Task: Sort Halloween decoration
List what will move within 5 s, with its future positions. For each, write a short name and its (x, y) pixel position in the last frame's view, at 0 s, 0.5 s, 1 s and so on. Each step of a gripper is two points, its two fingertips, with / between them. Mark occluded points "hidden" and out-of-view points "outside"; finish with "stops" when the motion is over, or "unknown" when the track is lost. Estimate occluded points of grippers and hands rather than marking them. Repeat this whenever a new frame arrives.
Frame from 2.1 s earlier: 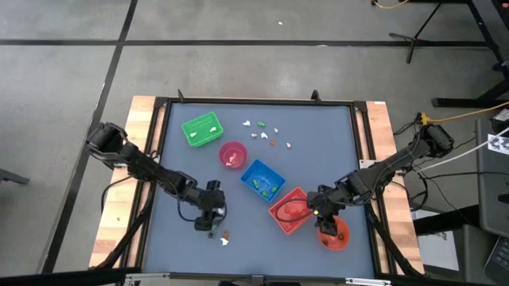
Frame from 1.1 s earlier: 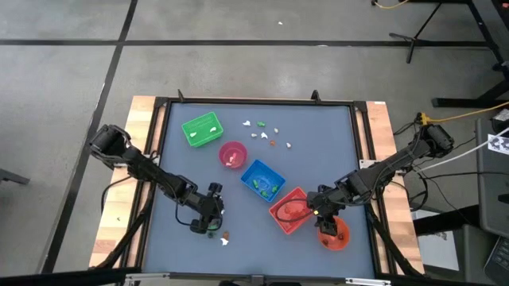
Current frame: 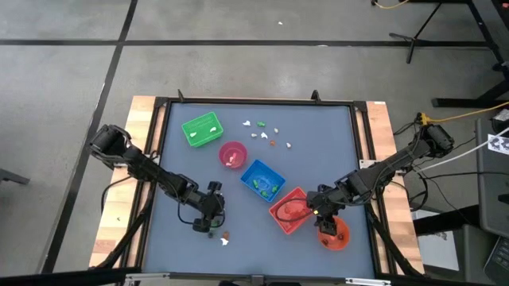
robot's left gripper: (224, 209)/(223, 215) (224, 210)/(223, 214) (224, 210)/(223, 214) (225, 210)/(224, 214) (224, 211)/(224, 213) (225, 210)/(224, 213) (227, 203)/(227, 206) (222, 201)/(222, 207) (222, 205)/(222, 212) (221, 208)/(221, 214) (221, 210)/(221, 216)

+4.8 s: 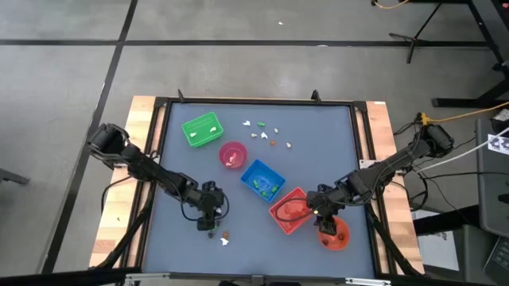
robot's left gripper: (221, 209)/(221, 216) (220, 210)/(220, 216) (220, 210)/(220, 213) (220, 210)/(220, 212) (223, 207)/(223, 209) (232, 182)/(232, 184) (216, 138)/(217, 140) (206, 124)/(207, 126) stops
robot's right gripper: (314, 225)/(314, 214) (314, 225)/(314, 214) (314, 225)/(314, 214) (314, 225)/(314, 214) (314, 225)/(314, 214) (314, 225)/(314, 214) (310, 218)/(310, 207) (301, 198)/(302, 188) (294, 161)/(297, 151) (291, 137)/(297, 129) (288, 143)/(294, 136)

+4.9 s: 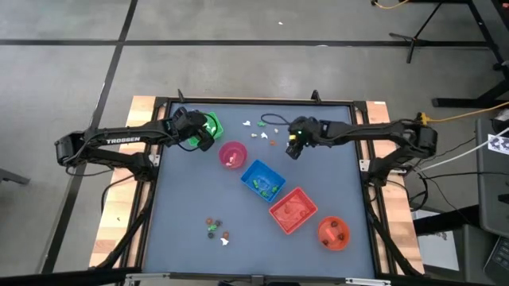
pale pink decoration: (289, 145) hidden hidden hidden hidden (254, 140) (244, 146) (238, 151) (239, 154) stops
robot's left gripper: (203, 121)/(207, 126) (203, 121)/(207, 126) (203, 121)/(207, 126) (203, 121)/(207, 126) (203, 121)/(207, 126) (204, 122)/(208, 127) (205, 123)/(209, 127) (215, 127)/(218, 133) (221, 171)/(220, 177) (219, 206)/(218, 213) (223, 218)/(221, 225)
robot's right gripper: (290, 141)/(295, 134) (286, 147)/(291, 139) (286, 148)/(291, 142) (288, 147)/(289, 145) (277, 143)/(278, 141) (254, 142)/(254, 140) (238, 150)/(239, 147) (238, 153)/(240, 147) stops

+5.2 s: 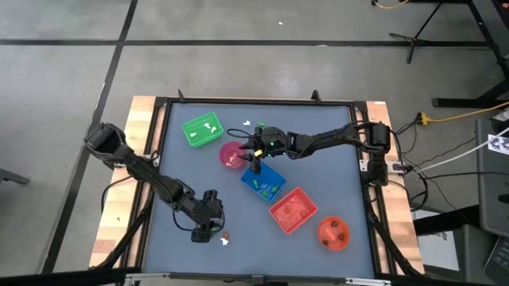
robot's left gripper: (222, 220)/(220, 227) (220, 221)/(219, 228) (220, 221)/(219, 228) (220, 221)/(220, 225) (221, 222)/(220, 226) (229, 222)/(228, 226) (245, 199)/(245, 203) (262, 177)/(263, 181) (274, 177)/(273, 181) (278, 180)/(277, 184) (278, 182)/(277, 186)
robot's right gripper: (238, 155)/(239, 148) (238, 155)/(239, 148) (238, 155)/(239, 148) (238, 155)/(239, 148) (238, 155)/(239, 148) (241, 152)/(242, 145) (268, 156)/(267, 147) (286, 166)/(282, 158) (281, 181)/(276, 173) (279, 185)/(274, 177) (279, 189)/(273, 181)

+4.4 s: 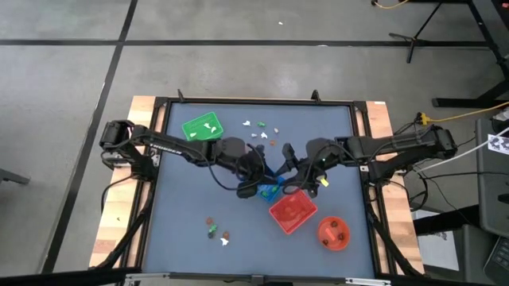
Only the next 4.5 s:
robot's right gripper: (279, 185)/(274, 177) (280, 188)/(275, 181) (274, 190)/(268, 183) (274, 190)/(268, 183) (272, 188)/(270, 185) (272, 188)/(270, 185) (273, 185)/(270, 182) (294, 193)/(291, 189) (318, 222)/(315, 219) (330, 233)/(329, 229)

